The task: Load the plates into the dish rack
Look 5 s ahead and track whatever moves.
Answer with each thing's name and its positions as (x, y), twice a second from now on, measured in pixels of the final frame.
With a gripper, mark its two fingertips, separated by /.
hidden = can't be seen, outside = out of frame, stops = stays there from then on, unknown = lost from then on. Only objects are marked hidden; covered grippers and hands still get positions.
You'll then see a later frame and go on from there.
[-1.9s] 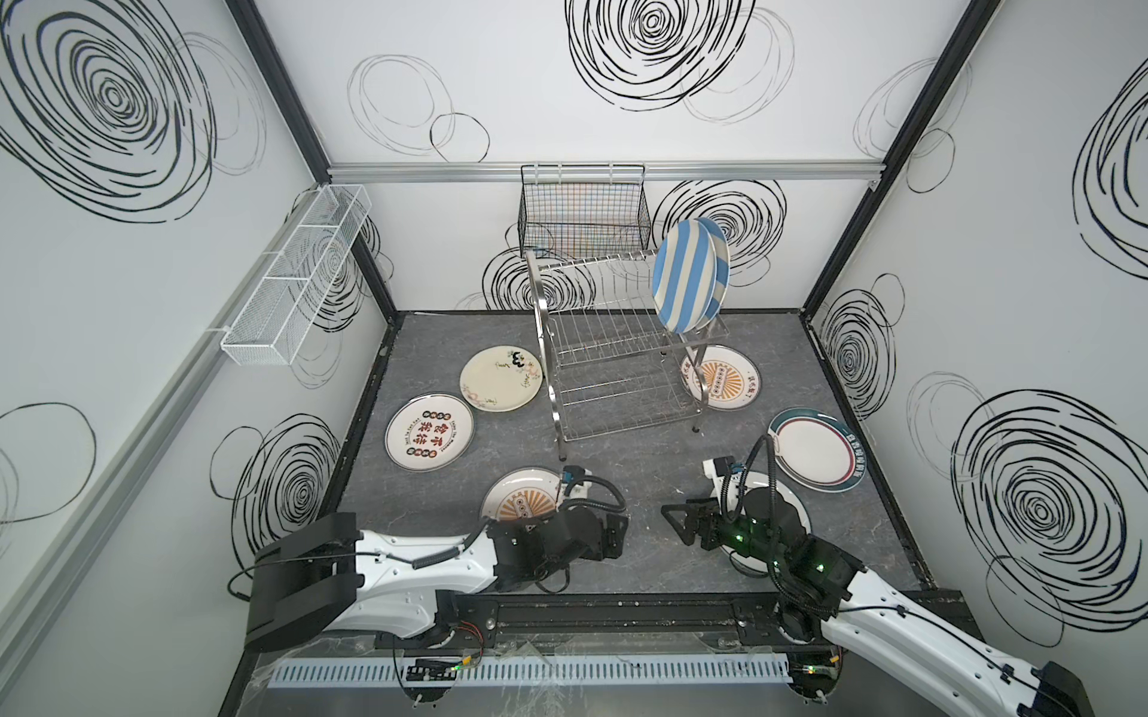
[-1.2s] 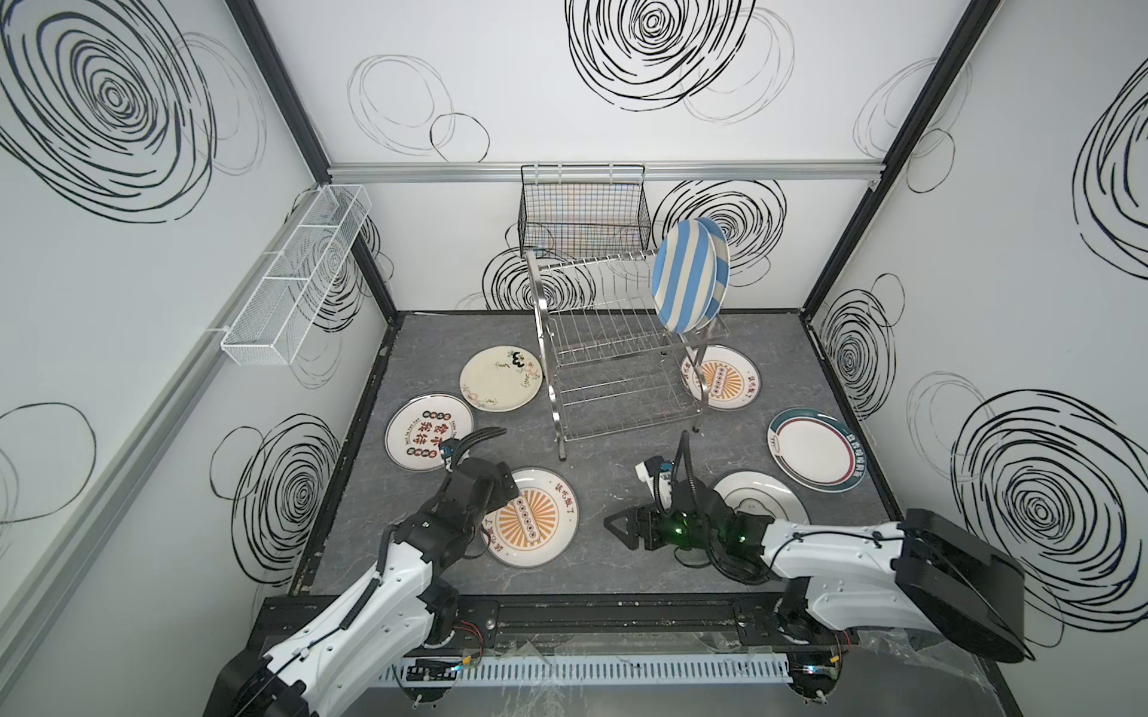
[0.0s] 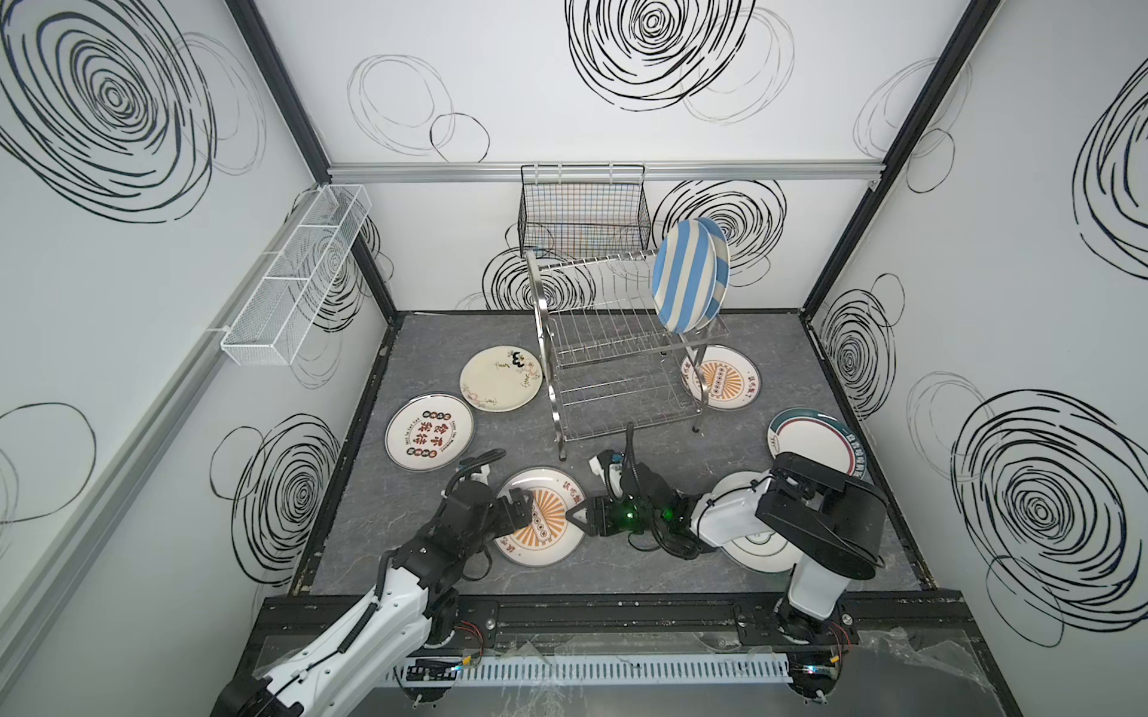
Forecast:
white plate with orange sunburst: (538, 516) (550, 520) (574, 513) (613, 481) (641, 394) (658, 278) (672, 242) (667, 246) (661, 253) (656, 260) (658, 262)
robot's right gripper: (567, 518)/(582, 515) (577, 516)/(584, 515) (603, 511)/(606, 511) (649, 483)/(651, 483) (681, 397)/(684, 396) (697, 271)/(702, 270) (705, 245)/(710, 245) (701, 248)/(706, 248) (685, 256)/(689, 256) stops

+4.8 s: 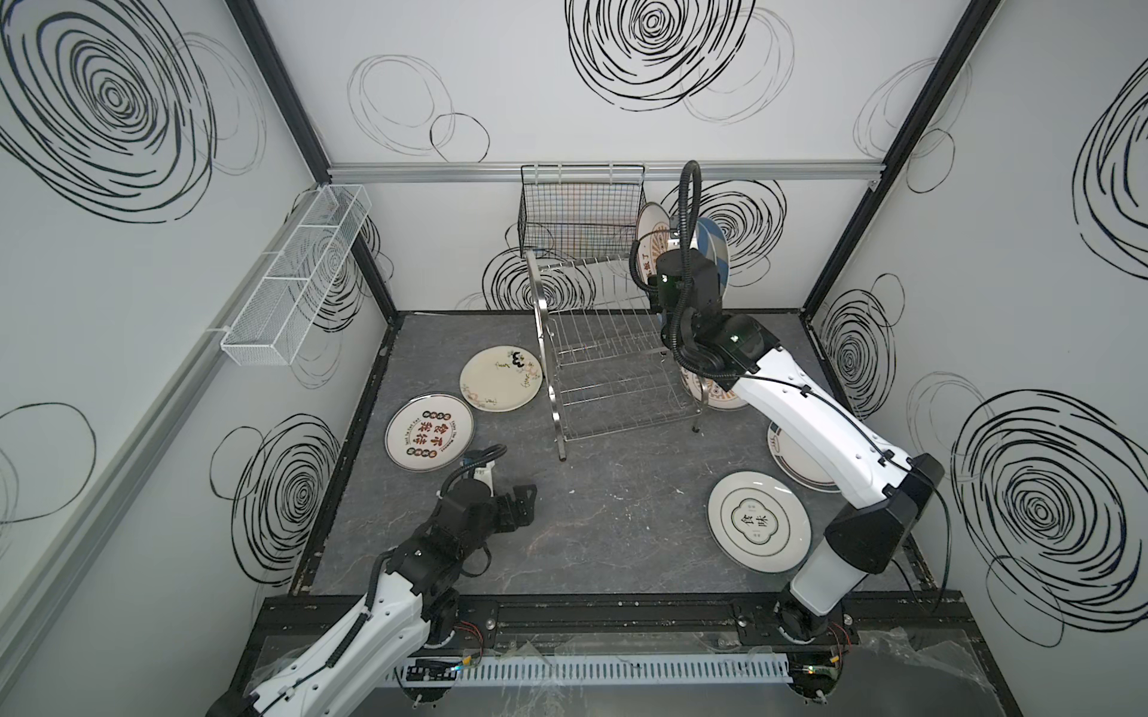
white plate with red characters: (429, 432) (429, 432) (429, 432) (429, 432) (429, 432) (429, 432) (429, 432) (429, 432) (429, 432) (436, 436) (463, 453)
robot's left gripper: (500, 492)/(536, 488) (500, 492)/(536, 488) (500, 492)/(536, 488) (500, 492)/(536, 488) (500, 490)/(536, 487) (494, 488)/(530, 482) (478, 445)/(519, 433) (464, 436)/(503, 421) (458, 443)/(495, 427) (465, 446)/(501, 430) (489, 467)/(523, 452)
robot's right gripper: (685, 261)/(689, 261) (682, 267)/(686, 267) (675, 266)/(687, 265) (665, 259)/(694, 257) (671, 250)/(715, 245) (651, 391)/(681, 369) (636, 481)/(655, 453) (641, 493)/(660, 464) stops

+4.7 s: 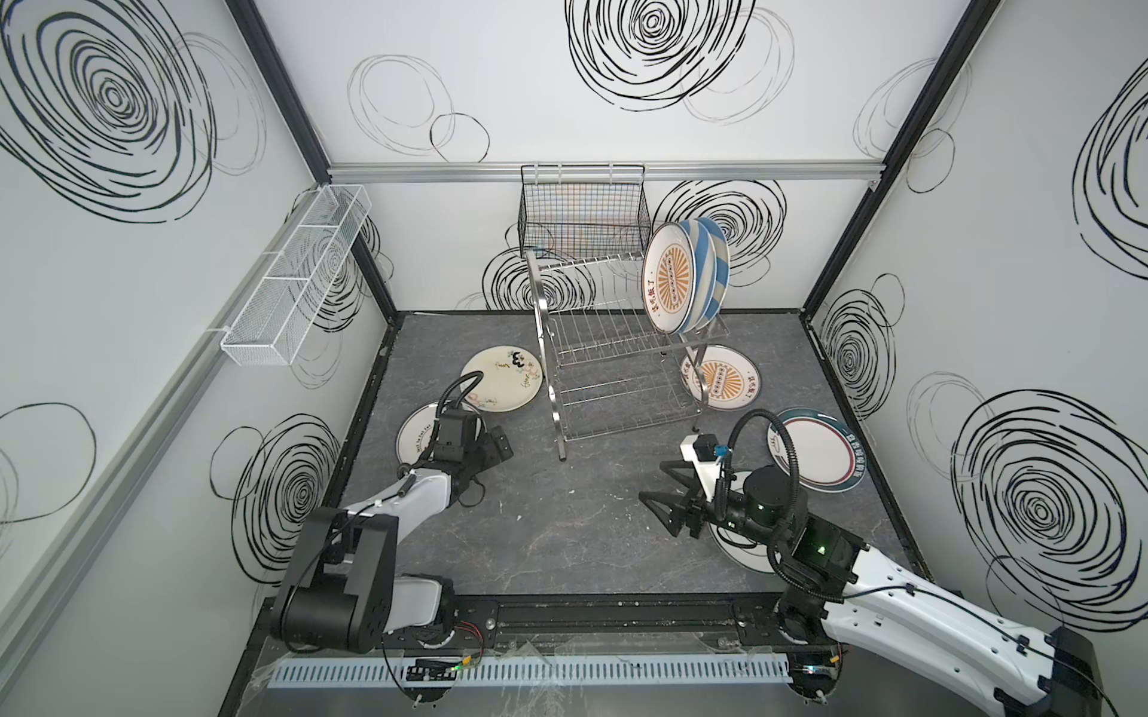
white plate with red characters: (439, 437) (475, 461) (513, 487) (535, 500) (535, 500) (535, 500) (538, 501) (542, 505) (555, 503) (590, 490) (620, 441)
robot's left gripper: (472, 453)/(507, 437) (504, 476)/(538, 463) (550, 501)/(583, 490) (534, 474)/(570, 463) (482, 469)/(517, 453) (493, 483)/(526, 469) (494, 491)/(528, 478) (506, 501)/(540, 493) stops
robot's right gripper: (639, 497)/(659, 468) (641, 495)/(661, 467) (645, 492)/(667, 466) (619, 516)/(641, 503) (596, 511)/(619, 507) (572, 505)/(595, 502) (559, 499)/(577, 498) (568, 501)/(575, 501) (579, 502)/(581, 502) (617, 490)/(619, 489) (654, 439)/(657, 438)

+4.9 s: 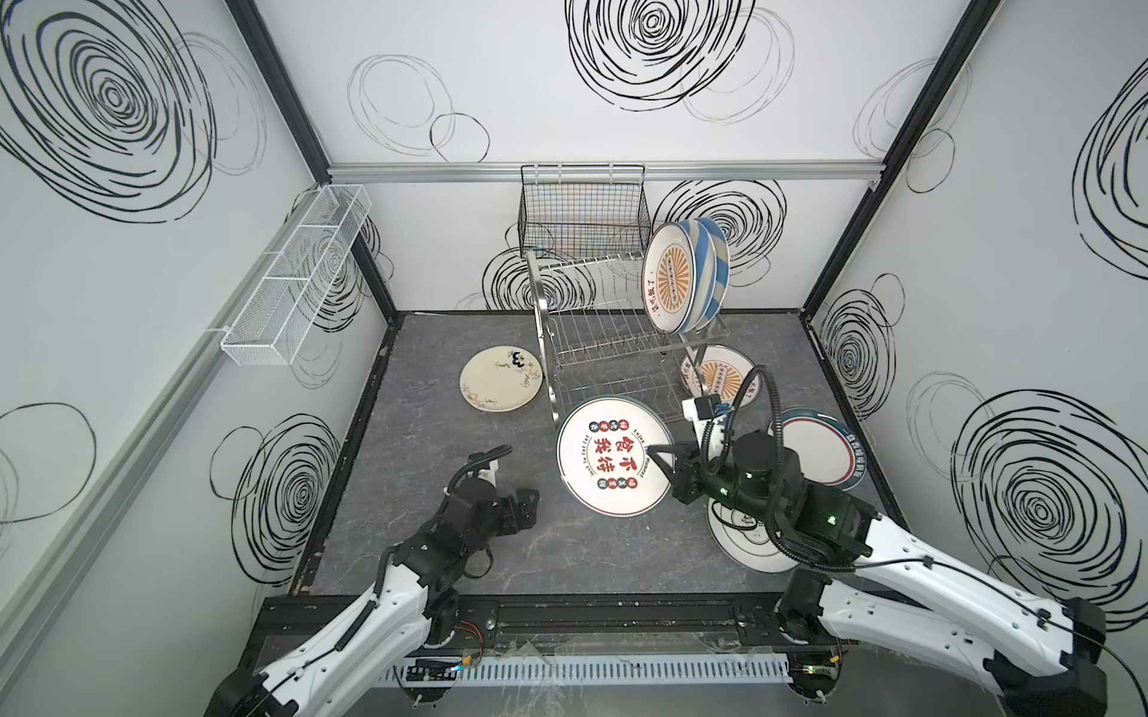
white plate with red characters: (615, 455) (640, 382) (649, 290) (668, 262) (655, 262) (648, 264) stops
robot's right gripper: (649, 450)/(652, 449) (677, 377)/(681, 376) (686, 290)/(691, 289) (702, 262)/(708, 261) (677, 267)/(682, 266) (672, 265)/(677, 265) (674, 269)/(679, 268) (672, 272)/(676, 272) (672, 276)/(676, 276) (681, 264)/(686, 264) (669, 271)/(673, 271)

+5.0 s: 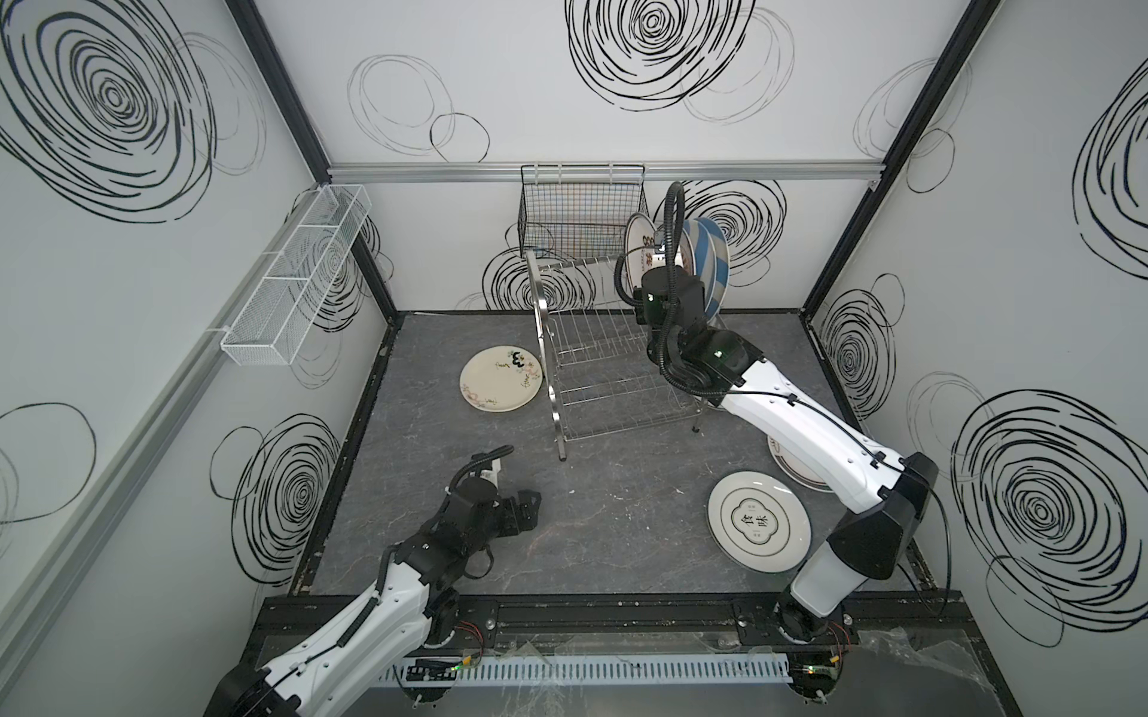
robot's left gripper: (505, 500)/(541, 495) (505, 499)/(541, 495) (505, 499)/(541, 495) (506, 499)/(541, 495) (506, 500)/(542, 495) (506, 500)/(542, 495) (506, 500)/(542, 495) (502, 498)/(538, 492) (497, 442)/(536, 433) (486, 401)/(523, 390) (490, 388)/(524, 377)
robot's right gripper: (668, 271)/(673, 271) (666, 276)/(671, 276) (668, 277)/(673, 277) (673, 273)/(677, 272) (673, 274)/(677, 274) (669, 282)/(679, 281) (654, 271)/(688, 269) (660, 305)/(700, 292) (642, 442)/(668, 420) (666, 471)/(696, 460) (660, 492)/(689, 481)

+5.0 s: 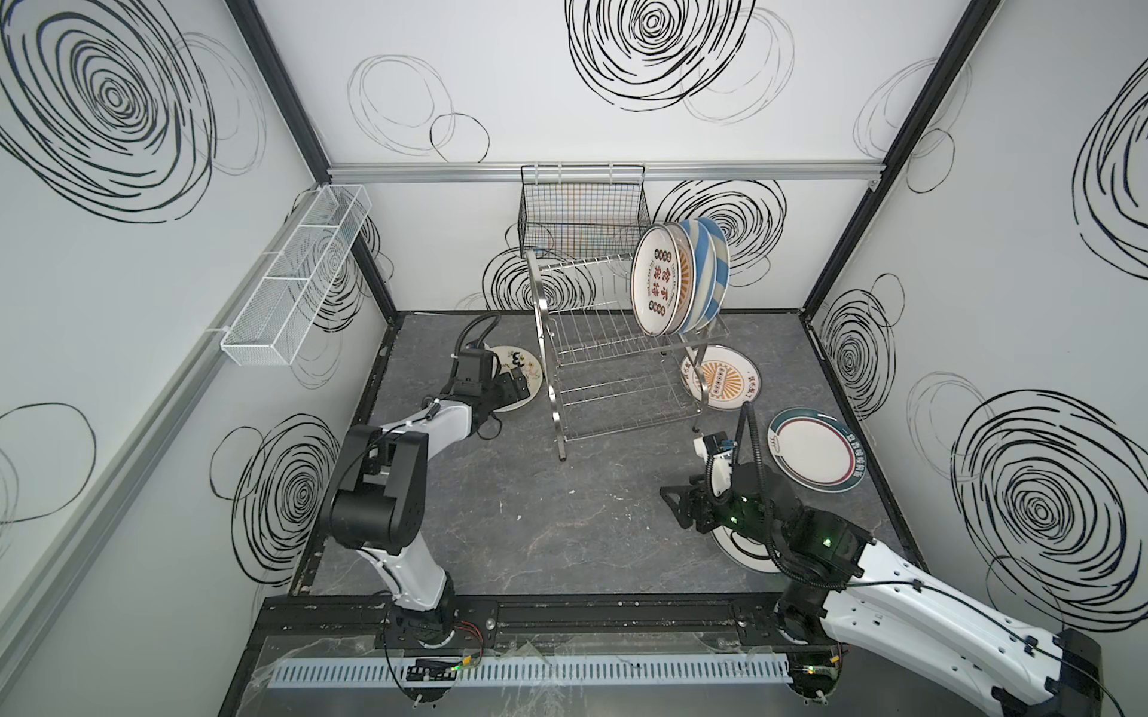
cream floral plate: (500, 378) (500, 378) (500, 379) (497, 386) (493, 402) (494, 437) (508, 476) (513, 491) (513, 491) (519, 494) (538, 505)
robot's left gripper: (490, 388)/(524, 377) (493, 385)/(526, 376) (490, 390)/(524, 380) (488, 408)/(521, 396) (494, 426)/(528, 415) (502, 464)/(535, 451) (532, 506)/(565, 492) (487, 454)/(524, 437) (477, 451)/(512, 434) (485, 459)/(519, 444) (507, 468)/(540, 457)
robot's right gripper: (660, 492)/(689, 481) (653, 496)/(680, 483) (656, 493)/(683, 481) (656, 498)/(681, 485) (658, 498)/(683, 485) (660, 500)/(684, 487) (652, 506)/(673, 495) (617, 533)/(636, 525) (578, 509)/(599, 504) (560, 505)/(582, 504) (559, 503)/(580, 503)

